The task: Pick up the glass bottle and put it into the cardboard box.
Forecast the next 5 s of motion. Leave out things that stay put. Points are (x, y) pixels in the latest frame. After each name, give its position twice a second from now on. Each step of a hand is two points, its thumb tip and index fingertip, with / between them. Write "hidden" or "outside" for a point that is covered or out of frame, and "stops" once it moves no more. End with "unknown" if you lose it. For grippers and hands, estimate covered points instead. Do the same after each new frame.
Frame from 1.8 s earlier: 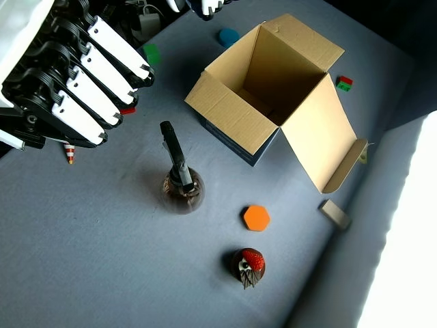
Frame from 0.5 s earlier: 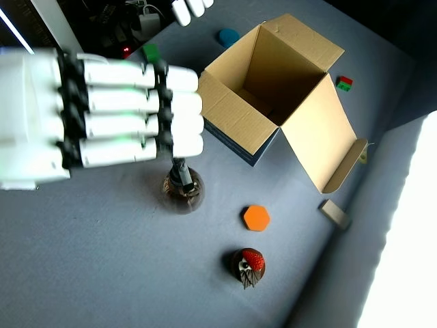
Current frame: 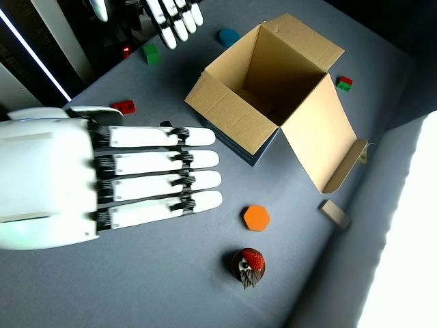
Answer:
glass spray bottle with black nozzle: (181, 176) (181, 176) (181, 176) (181, 176) (181, 176) (182, 176) (183, 176) (180, 175) (175, 176) (168, 182) (178, 184)
left robot hand: (120, 118)/(214, 137) (125, 157)/(218, 156) (147, 169)/(236, 159) (157, 180)/(244, 169) (157, 180)/(240, 170) (160, 183)/(240, 176) (161, 184)/(239, 179) (163, 186)/(221, 181) (163, 187)/(200, 184) (149, 195)/(190, 195) (152, 204)/(206, 200)
right robot hand: (104, 20)/(173, 48) (105, 50)/(170, 77) (124, 68)/(181, 90) (138, 77)/(192, 96) (157, 76)/(207, 84) (163, 75)/(211, 81) (158, 72)/(210, 81) (156, 71)/(209, 81) stops

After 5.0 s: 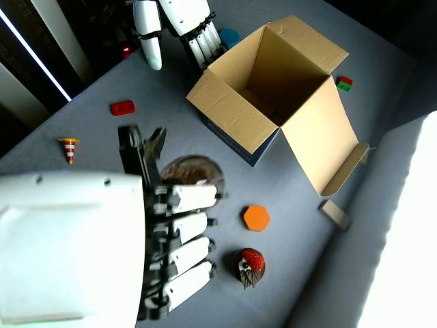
glass spray bottle with black nozzle: (178, 184) (203, 122) (228, 94) (253, 74) (279, 55) (275, 54) (274, 66) (273, 69) (272, 71) stops
left robot hand: (152, 204)/(206, 200) (179, 130)/(236, 120) (208, 100)/(262, 86) (238, 81)/(286, 64) (268, 63)/(311, 42) (264, 70)/(301, 42) (265, 89)/(298, 59) (264, 92)/(295, 63) (262, 96)/(293, 67) (257, 92)/(308, 59) (235, 82)/(310, 48)

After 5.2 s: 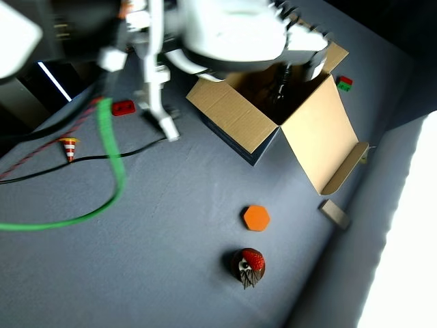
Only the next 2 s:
left robot hand: (222, 78)/(304, 45) (146, 72)/(229, 60) (115, 67)/(194, 69) (104, 81)/(170, 92) (92, 96)/(145, 115)
right robot hand: (153, 61)/(207, 74) (140, 41)/(199, 59) (124, 27)/(182, 46) (110, 24)/(155, 37) (96, 20)/(127, 28)

